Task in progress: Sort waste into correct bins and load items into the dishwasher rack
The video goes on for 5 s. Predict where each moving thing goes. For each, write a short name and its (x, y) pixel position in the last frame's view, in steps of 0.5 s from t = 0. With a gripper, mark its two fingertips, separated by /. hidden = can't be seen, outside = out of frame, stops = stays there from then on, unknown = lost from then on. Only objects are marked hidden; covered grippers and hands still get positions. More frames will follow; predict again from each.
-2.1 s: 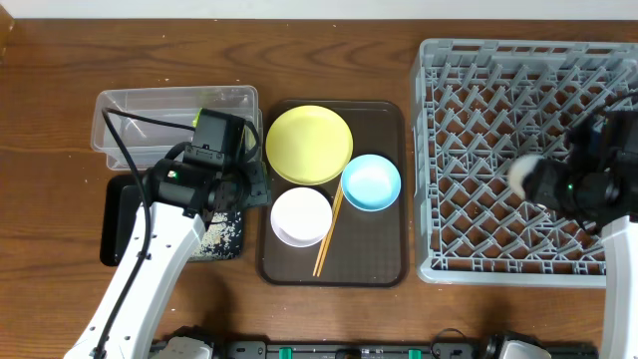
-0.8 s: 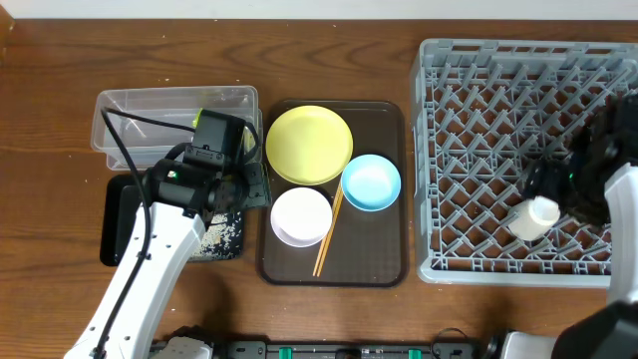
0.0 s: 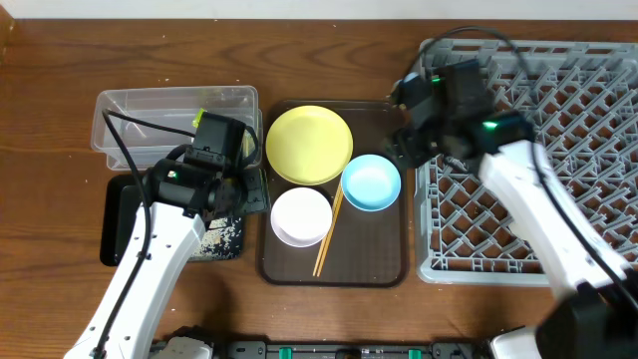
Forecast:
light blue bowl: (371, 182) (368, 183) (363, 183) (397, 138) (438, 85) (475, 64) (485, 64) (478, 76) (474, 83) (475, 80) (479, 74)
robot's right gripper: (384, 146)/(412, 129) (375, 172)/(392, 161) (384, 168)/(384, 168) (393, 165)/(393, 165) (472, 80)/(472, 80) (528, 34)/(528, 34) (503, 61)/(503, 61) (494, 86)/(494, 86) (492, 99)/(492, 99) (492, 88)/(492, 88) (499, 75)/(499, 75)

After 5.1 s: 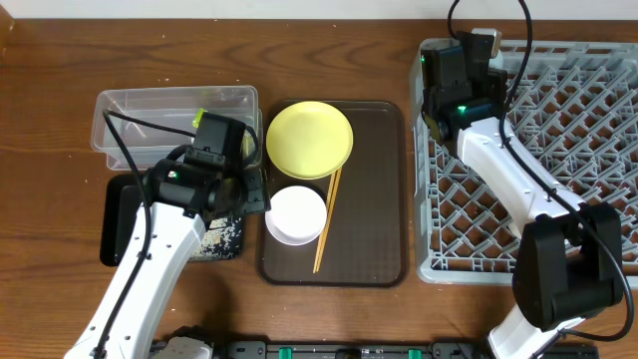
light blue bowl: (480, 73) (480, 72) (475, 73) (468, 80) hidden hidden hidden (447, 107) stops
pale pink bowl: (295, 215) (295, 215) (295, 215) (295, 215) (295, 215) (295, 215) (295, 215) (301, 212) (367, 158) (406, 126) hidden
wooden chopstick: (329, 218) (329, 218) (329, 218) (329, 218) (329, 218) (329, 218) (329, 218) (331, 218) (350, 218) (360, 217) (359, 217)
wooden chopstick: (324, 218) (324, 218) (324, 218) (324, 218) (324, 218) (324, 218) (324, 218) (325, 218) (333, 219) stops
robot's left gripper: (235, 197)/(265, 193) (235, 197)/(265, 193) (235, 198)/(265, 193) (235, 198)/(265, 193) (235, 198)/(265, 194) (219, 208)/(250, 202) (171, 219)/(202, 204) (165, 221)/(198, 204) stops
robot's right gripper: (500, 74)/(500, 74) (500, 71)/(500, 71) (496, 73)/(496, 73) (486, 87)/(486, 87) (457, 119)/(481, 121) (428, 96)/(460, 97) (333, 177)/(361, 166) (324, 216)/(332, 213) (371, 165)/(371, 165) (500, 100)/(500, 100) (595, 55)/(595, 55)

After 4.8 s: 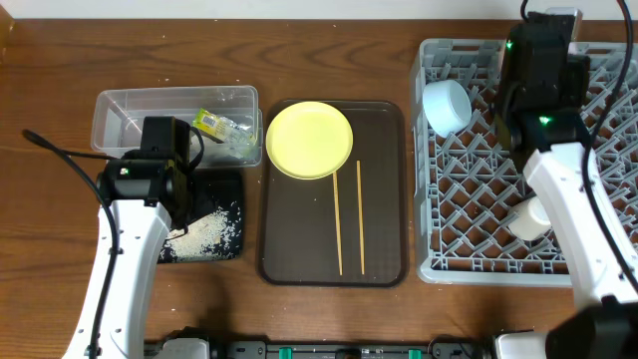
pale pink bowl: hidden (568, 67) (548, 67) (528, 68) (517, 76) (510, 84) hidden (501, 95) stops
wooden chopstick: (360, 217) (358, 217) (358, 217) (358, 217) (358, 217) (358, 217) (358, 217) (358, 217) (359, 216) (367, 209) (374, 203)
robot's right gripper: (580, 58)/(580, 58) (587, 67)/(587, 67) (567, 73)/(567, 73) (547, 69)/(550, 69) (515, 98)/(531, 95) (496, 92)/(542, 90) (409, 125)/(445, 117) (351, 186)/(379, 177) (344, 228)/(369, 223) (362, 225)/(362, 225) (375, 210)/(375, 210)

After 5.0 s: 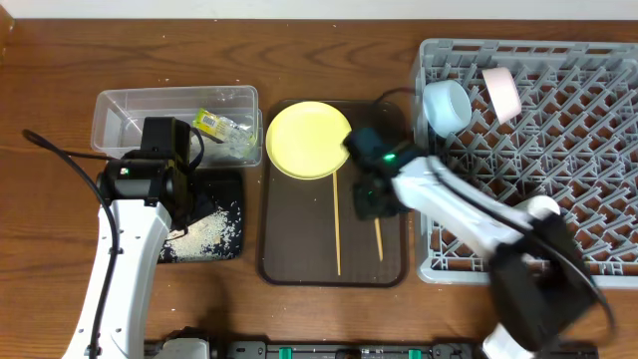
wooden chopstick: (375, 202) (416, 184) (435, 205) (442, 212) stops
wooden chopstick: (337, 219) (337, 219) (337, 219) (337, 219) (337, 219) (349, 211) (368, 199) (387, 187) (412, 198) (437, 212) (438, 212)
robot's right gripper: (377, 206)/(377, 206) (441, 191)/(441, 191) (435, 203)/(448, 203) (427, 192)/(446, 191) (354, 180)/(377, 174) (332, 217)/(352, 212) (362, 219)/(362, 219) (389, 192)/(389, 192) (444, 189)/(444, 189) (439, 199)/(455, 199) (406, 158)/(428, 158)

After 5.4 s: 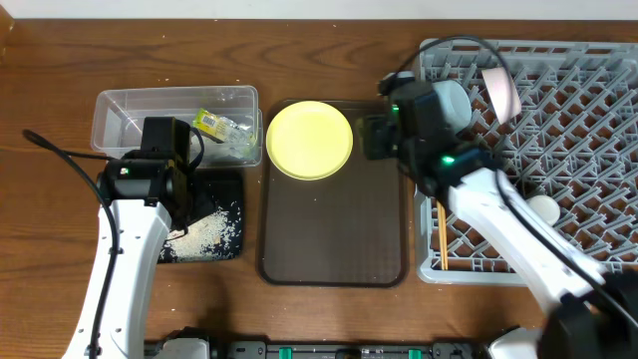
yellow plate: (309, 140) (309, 140) (318, 162) (365, 144) (465, 117) (494, 144) (510, 158) stops
robot's left gripper: (165, 222)/(199, 205) (165, 222)/(199, 205) (165, 222)/(199, 205) (165, 222)/(199, 205) (165, 223)/(199, 205) (165, 222)/(199, 205) (165, 222)/(199, 205) (186, 204)/(225, 190) (203, 230)/(249, 226) (191, 239)/(241, 236) (187, 244)/(238, 242)
robot's right gripper: (357, 124)/(382, 121) (336, 152)/(359, 149) (359, 160)/(359, 160) (405, 129)/(405, 129) (550, 107)/(550, 107) (581, 124)/(581, 124) (530, 137)/(557, 132) (516, 139)/(568, 145) (487, 192)/(539, 204) (477, 208)/(534, 210) (473, 229)/(528, 232)

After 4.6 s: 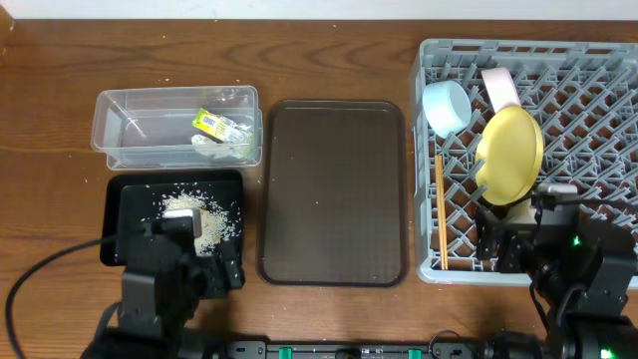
robot's left gripper: (189, 243)/(239, 240) (187, 244)/(238, 241) (187, 244)/(238, 241) (187, 244)/(238, 242) (187, 244)/(238, 242) (187, 244)/(238, 242) (187, 244)/(238, 242) (187, 245)/(238, 242) (162, 247)/(214, 237) (168, 207)/(214, 197) (169, 207)/(217, 199)
robot's right gripper: (477, 214)/(533, 215) (473, 230)/(528, 233) (476, 221)/(532, 223) (462, 208)/(521, 196) (466, 199)/(524, 192) (466, 205)/(522, 201) stops

